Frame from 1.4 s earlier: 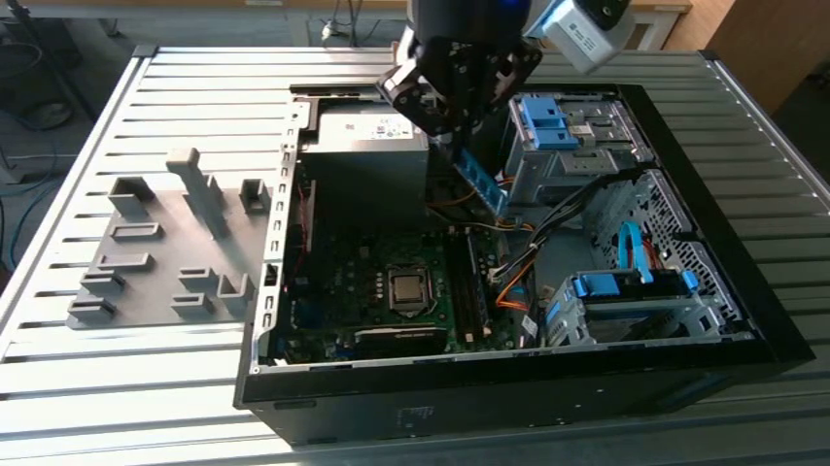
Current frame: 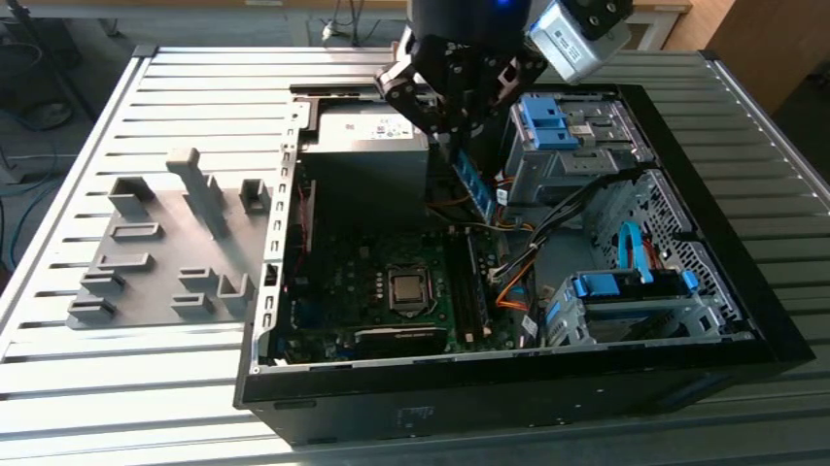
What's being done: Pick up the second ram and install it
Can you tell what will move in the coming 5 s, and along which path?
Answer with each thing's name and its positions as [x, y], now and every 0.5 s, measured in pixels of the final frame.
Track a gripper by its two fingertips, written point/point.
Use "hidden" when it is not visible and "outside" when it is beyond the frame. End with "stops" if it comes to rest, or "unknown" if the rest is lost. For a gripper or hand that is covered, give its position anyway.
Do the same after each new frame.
blue RAM stick: [475, 185] [473, 187] [471, 189] [470, 190] [468, 192] [467, 193] [466, 198] [466, 204] [466, 208] stops
gripper: [455, 159]/[450, 160] [455, 160]/[450, 161] [455, 160]/[450, 161] [455, 161]/[451, 162] [459, 163]/[455, 163] [460, 165]/[456, 165] [460, 168]/[456, 168] [461, 173]/[456, 173] stops

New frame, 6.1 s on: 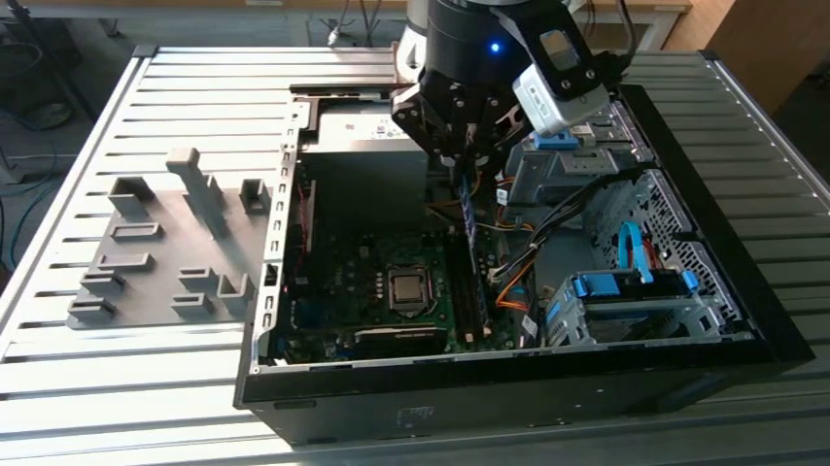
blue RAM stick: [467, 214] [466, 216] [465, 218] [464, 221] [465, 223] [466, 226] [467, 228] [467, 229] [469, 233] [469, 236] [470, 241]
gripper: [461, 182]/[457, 182] [462, 183]/[457, 183] [461, 186]/[457, 186] [459, 191]/[454, 191] [460, 194]/[456, 194] [460, 196]/[456, 197] [460, 197]/[456, 197] [461, 198]/[457, 198] [462, 200]/[458, 200] [463, 205]/[459, 205] [464, 210]/[460, 210]

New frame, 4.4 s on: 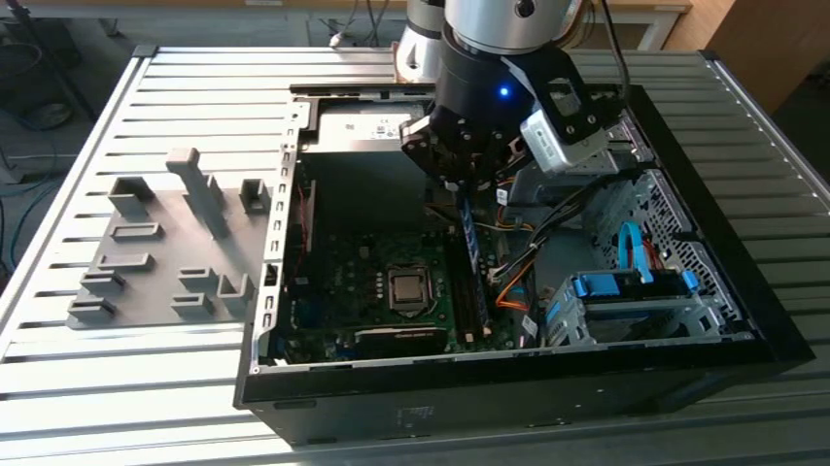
blue RAM stick: [469, 236] [470, 240] [471, 245] [472, 248] [472, 250] [472, 250] [472, 252] [473, 255] [473, 258] stops
gripper: [463, 204]/[459, 204] [464, 209]/[460, 209] [464, 214]/[460, 214] [465, 220]/[461, 220] [465, 222]/[461, 222] [465, 222]/[461, 222] [465, 222]/[461, 222] [468, 224]/[464, 224] [468, 229]/[464, 229] stops

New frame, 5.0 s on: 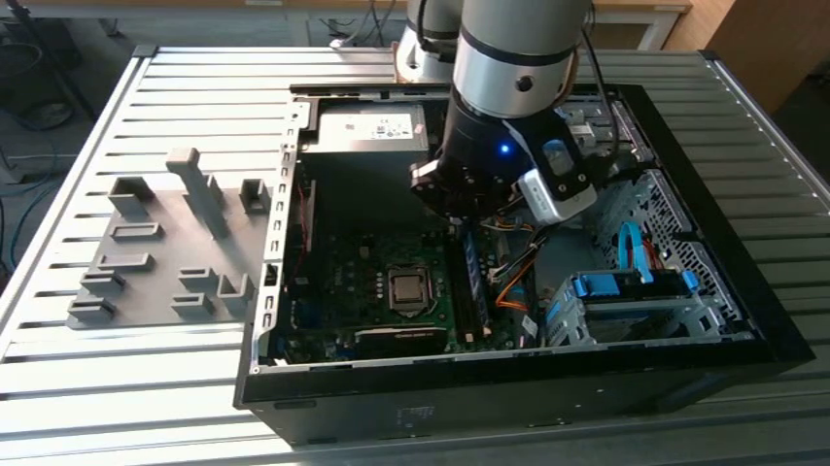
blue RAM stick: [472, 263] [472, 265] [471, 267] [471, 269] [469, 271] [469, 272] [469, 274] stops
gripper: [466, 235]/[463, 235] [466, 237]/[462, 237] [466, 241]/[462, 241] [465, 245]/[461, 245] [464, 247]/[460, 247] [464, 249]/[460, 249] [463, 252]/[460, 252] [464, 255]/[460, 255] stops

